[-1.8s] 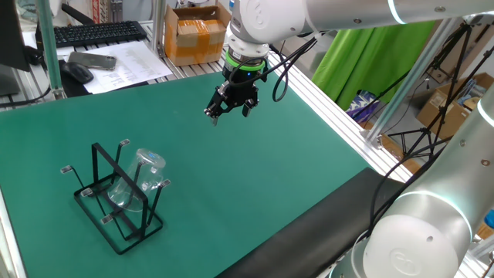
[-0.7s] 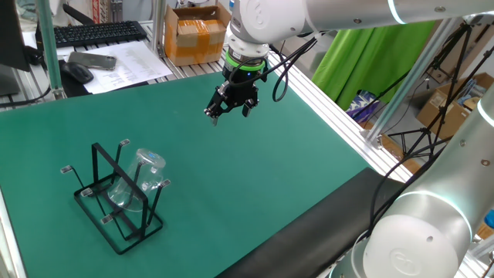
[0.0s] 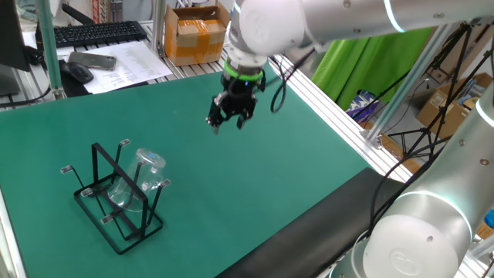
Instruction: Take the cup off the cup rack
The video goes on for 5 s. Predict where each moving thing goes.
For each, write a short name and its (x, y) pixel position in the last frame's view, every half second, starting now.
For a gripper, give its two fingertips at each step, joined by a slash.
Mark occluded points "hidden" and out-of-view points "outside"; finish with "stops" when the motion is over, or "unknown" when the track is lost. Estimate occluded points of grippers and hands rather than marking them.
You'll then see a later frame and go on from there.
gripper: (214, 134)/(239, 130) (222, 139)/(231, 139) (222, 138)/(222, 138) (213, 140)/(213, 140) (205, 148)/(205, 148) (205, 148)/(205, 148) (205, 148)/(205, 148) (205, 148)/(205, 148) (204, 148)/(204, 148) (205, 148)/(207, 148) (198, 149)/(213, 149)

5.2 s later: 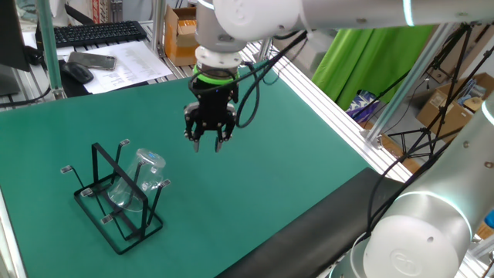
gripper: (197, 151)/(213, 151) (191, 162)/(207, 164) (175, 165)/(192, 170) (158, 171)/(175, 179) (150, 175)/(170, 185) (150, 175)/(171, 185) (149, 174)/(169, 185) (150, 175)/(170, 185) (149, 175)/(169, 186) (137, 177)/(161, 189) (138, 173)/(163, 185)

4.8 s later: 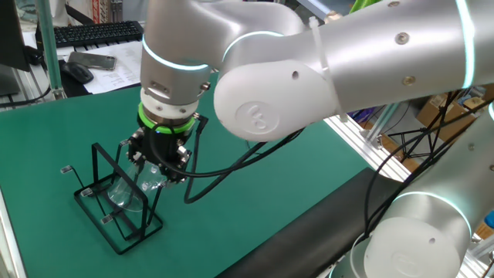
gripper: (139, 173)/(164, 185) (139, 173)/(163, 185) (135, 173)/(159, 184) (133, 172)/(157, 184) (132, 171)/(155, 182) (132, 167)/(155, 177) (131, 166)/(155, 176) (132, 163)/(155, 174) (133, 163)/(156, 173) (132, 162)/(155, 173) (132, 158)/(156, 168)

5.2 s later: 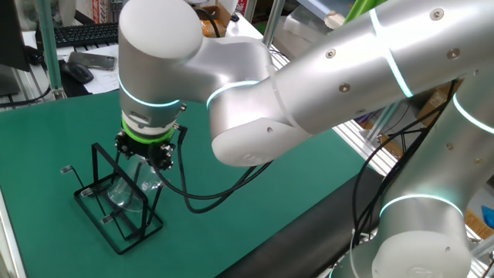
gripper: (130, 158)/(153, 169) (120, 159)/(149, 173) (122, 157)/(153, 171) (120, 160)/(151, 174) stops

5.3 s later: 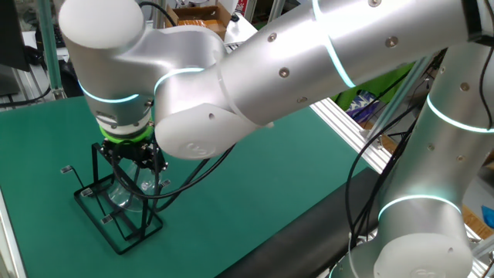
clear plastic cup: (136, 181) (136, 182) (137, 183) (137, 182) (137, 182) (138, 181) (140, 178) (141, 170) (142, 159) (144, 150) (147, 145)
gripper: (120, 162)/(152, 172) (122, 159)/(153, 169) (127, 161)/(158, 171) (128, 161)/(159, 170) (130, 161)/(157, 170) (130, 161)/(158, 169) (133, 158)/(161, 166) (132, 150)/(160, 158) (131, 139)/(160, 146) (132, 133)/(162, 137) (134, 128)/(164, 131)

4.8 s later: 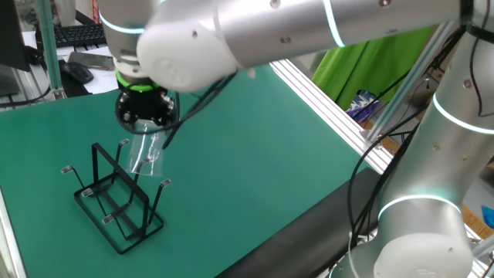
clear plastic cup: (147, 148) (147, 141) (155, 137) (160, 135) (164, 135) (168, 137) (171, 141) (172, 145) (172, 150) stops
gripper: (135, 130)/(164, 134) (135, 124)/(164, 126) (140, 122)/(169, 122) (147, 121)/(175, 120) (151, 121)/(179, 120) (154, 123)/(181, 121) (157, 127)/(183, 125) (160, 137)/(187, 135) stops

